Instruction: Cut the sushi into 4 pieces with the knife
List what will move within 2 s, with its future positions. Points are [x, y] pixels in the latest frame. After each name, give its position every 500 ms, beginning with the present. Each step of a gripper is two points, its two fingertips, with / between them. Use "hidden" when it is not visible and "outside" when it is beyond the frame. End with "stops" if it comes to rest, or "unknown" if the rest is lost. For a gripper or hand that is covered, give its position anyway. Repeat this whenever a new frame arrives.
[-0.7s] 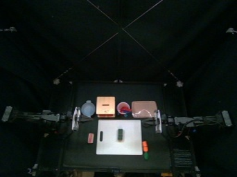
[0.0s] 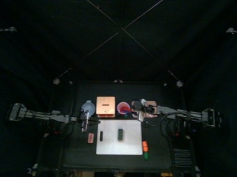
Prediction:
robot's right gripper: [131, 113]/[132, 107] [130, 113]/[131, 105] [129, 111]/[130, 103] [129, 110]/[129, 102] [129, 110]/[128, 102]

